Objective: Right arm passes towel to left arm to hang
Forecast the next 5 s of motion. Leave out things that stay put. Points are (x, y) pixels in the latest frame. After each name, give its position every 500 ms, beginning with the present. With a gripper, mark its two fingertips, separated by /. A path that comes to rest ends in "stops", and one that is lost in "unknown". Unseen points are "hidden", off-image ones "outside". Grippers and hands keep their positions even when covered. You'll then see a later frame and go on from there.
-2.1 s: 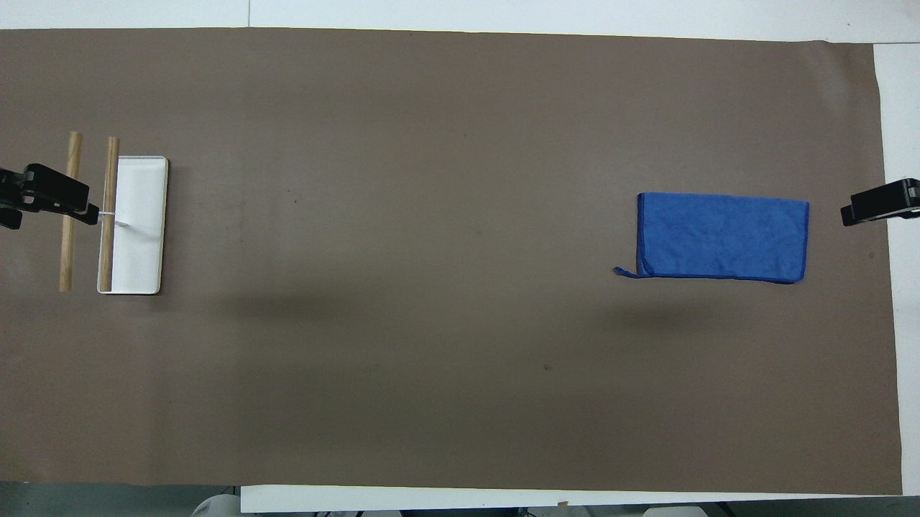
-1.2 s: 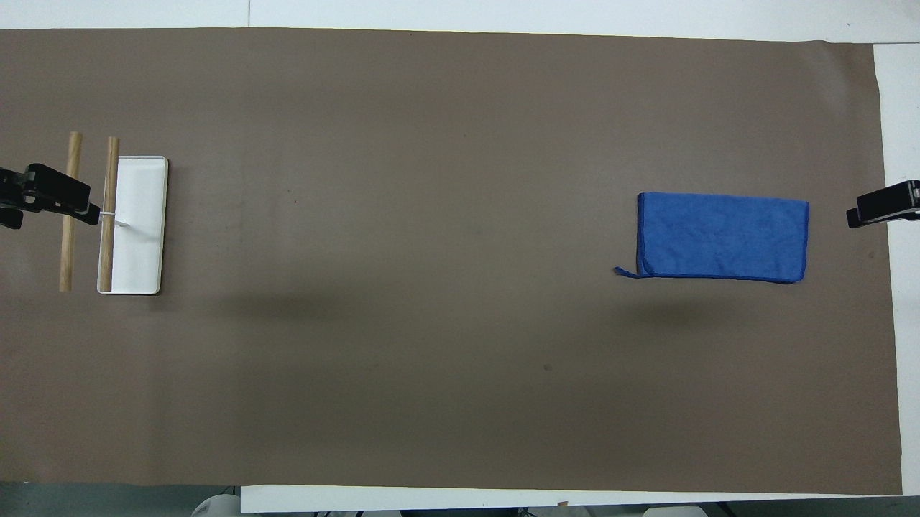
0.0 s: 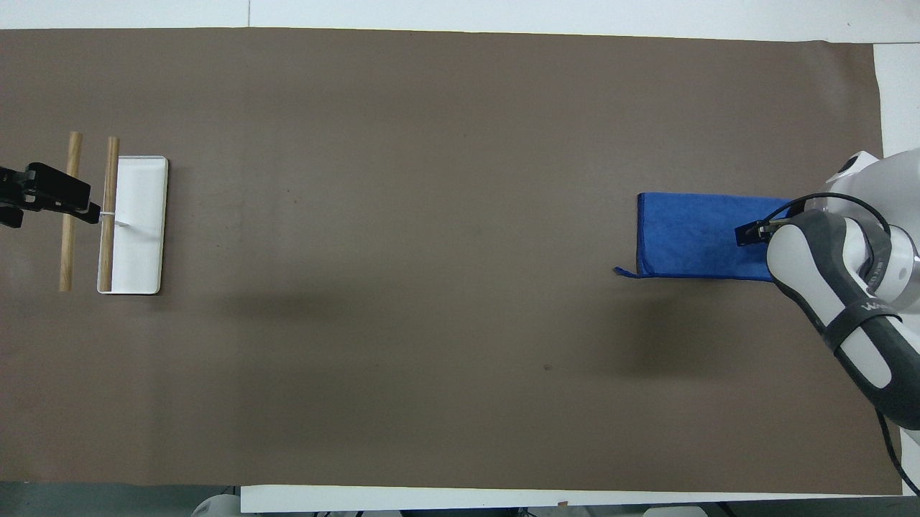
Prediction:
blue towel: (722, 237) (722, 237) (722, 237) (717, 233) (698, 234) (623, 248) (468, 260) (312, 249) (242, 234) (217, 232) (202, 234)
robot's left gripper: (89, 214)/(17, 218) (90, 214)/(17, 218) (90, 214)/(17, 218) (90, 214)/(17, 218) (90, 214)/(17, 219) (91, 210)/(17, 224) (109, 172)/(55, 222) (138, 146)/(118, 220) (185, 149)/(176, 222) (234, 160)/(225, 226) (238, 170)/(229, 228)
robot's right gripper: (788, 236)/(738, 240) (781, 242)/(734, 245) (771, 240)/(736, 242) (755, 239)/(752, 240) (735, 247)/(733, 246) (660, 244)/(657, 241) (488, 241)/(485, 237) (317, 228)/(314, 223) (262, 206)/(260, 201) (235, 210)/(233, 205) (222, 211)/(220, 206)

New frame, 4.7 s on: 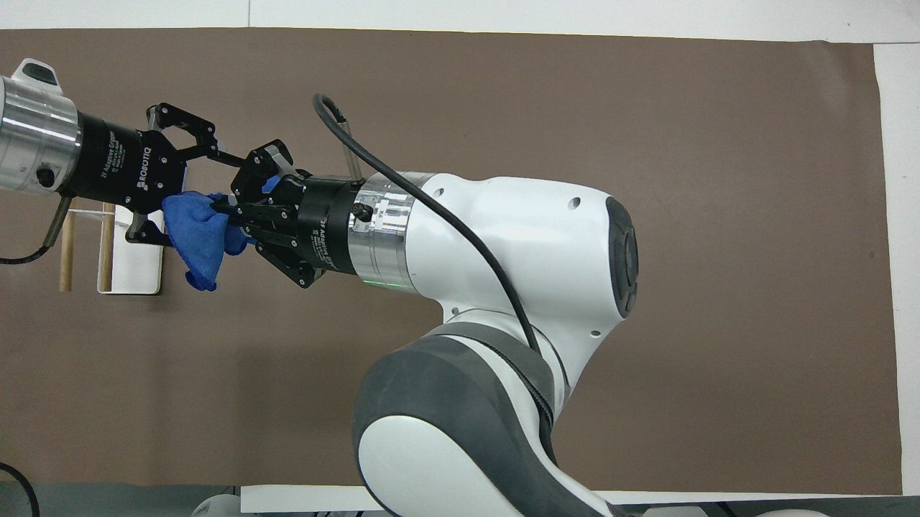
blue towel: (203, 234) (202, 234) (198, 234) (196, 233) (208, 228) (169, 143) (121, 138) (123, 164) (123, 178) (121, 171) (113, 172)
robot's left gripper: (238, 166)/(229, 226) (238, 178)/(230, 227) (224, 208)/(223, 211) (210, 198)/(210, 200) (182, 169)/(181, 171) (136, 104)/(136, 107) (84, 105)/(84, 108) (101, 122)/(101, 124) (82, 146)/(81, 147) (96, 131)/(96, 131) (84, 140)/(83, 141)
robot's right gripper: (223, 212)/(221, 207) (222, 211)/(220, 205) (222, 211)/(219, 205) (224, 216)/(217, 200) (249, 248)/(210, 170) (341, 254)/(277, 209) (526, 211)/(461, 191) (757, 167)/(687, 157) (858, 176)/(786, 173) (873, 189)/(801, 184) (868, 191)/(797, 187)

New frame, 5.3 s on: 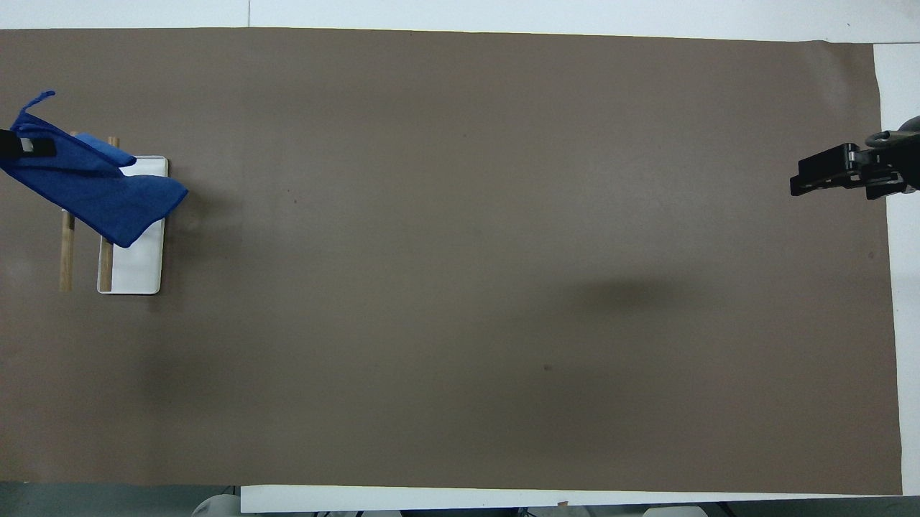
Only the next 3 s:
blue towel: (95, 178) (76, 194) (75, 202) (80, 209) (102, 210) stops
robot's left gripper: (48, 145)/(47, 146) outside outside outside outside outside (33, 235)/outside

